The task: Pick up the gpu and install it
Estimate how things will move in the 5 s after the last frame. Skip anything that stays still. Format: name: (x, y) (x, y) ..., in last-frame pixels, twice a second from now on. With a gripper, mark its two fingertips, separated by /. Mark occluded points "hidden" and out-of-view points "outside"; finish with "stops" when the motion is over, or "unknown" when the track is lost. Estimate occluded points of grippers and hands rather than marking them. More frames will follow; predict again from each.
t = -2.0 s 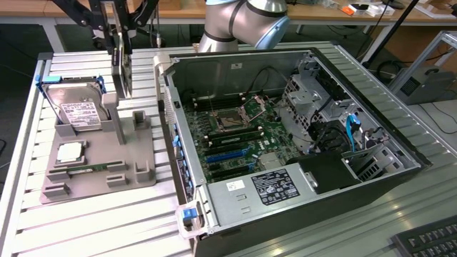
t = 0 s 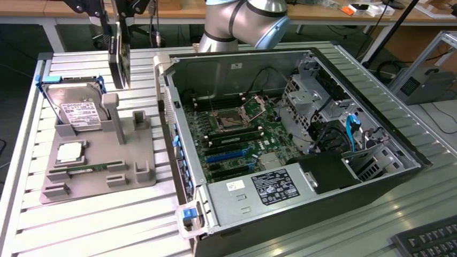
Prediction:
graphics card: (119, 53) (118, 50) (117, 47) (117, 45) (116, 42) (115, 40) (115, 37) (114, 35) (114, 35) (116, 36) (119, 37)
black two-finger gripper: (111, 45)/(124, 44) (111, 42)/(124, 41) (110, 39)/(123, 38) (109, 36)/(122, 35) (108, 33)/(121, 31) (107, 30)/(121, 29) (106, 28)/(120, 26) (106, 25)/(120, 24) (106, 25)/(120, 24) (108, 26)/(122, 25) (111, 28)/(126, 26)

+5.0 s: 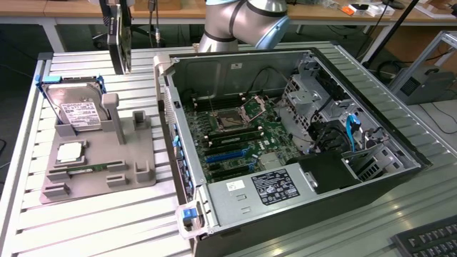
graphics card: (119, 37) (123, 38) (127, 39) (131, 41) (134, 42) (138, 42) (141, 43) (144, 43) (147, 44) (150, 45) (153, 45)
black two-finger gripper: (111, 28)/(126, 26) (115, 29)/(129, 28) (119, 31)/(133, 29) (124, 32)/(137, 31) (127, 33)/(140, 31) (130, 33)/(144, 32) (134, 34)/(147, 32) (137, 34)/(150, 33) (140, 35)/(153, 33) (143, 35)/(156, 34) (146, 36)/(160, 35)

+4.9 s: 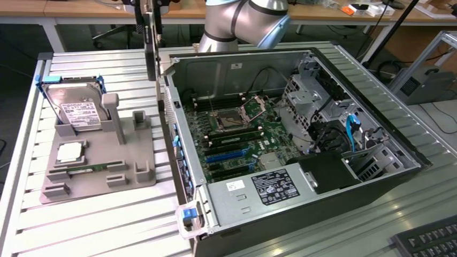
graphics card: (152, 45) (157, 46) (162, 47) (166, 48) (170, 49) (174, 50) (178, 51) (183, 52) (188, 53) (192, 54) (196, 55)
black two-finger gripper: (145, 36)/(159, 34) (150, 37)/(163, 36) (154, 38)/(168, 37) (158, 39)/(172, 38) (162, 41)/(175, 39) (167, 42)/(179, 40) (172, 43)/(184, 42) (176, 44)/(189, 43) (181, 45)/(194, 44) (185, 47)/(198, 45) (189, 47)/(202, 46)

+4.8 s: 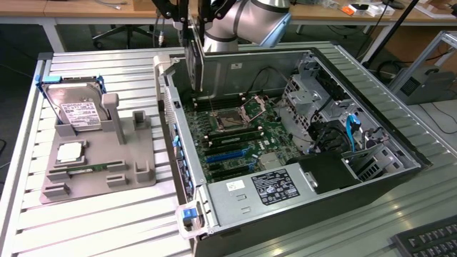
graphics card: (194, 55) (198, 56) (203, 57) (211, 58) (219, 60) (227, 62) (242, 65) (252, 67) (259, 69) (265, 71) (272, 73)
black two-finger gripper: (188, 47)/(201, 46) (191, 48)/(204, 47) (197, 49)/(210, 48) (205, 51)/(218, 50) (213, 53)/(226, 52) (222, 56)/(234, 54) (237, 59)/(249, 58) (247, 62)/(259, 61) (254, 65)/(266, 64) (260, 68)/(273, 66) (267, 70)/(279, 68)

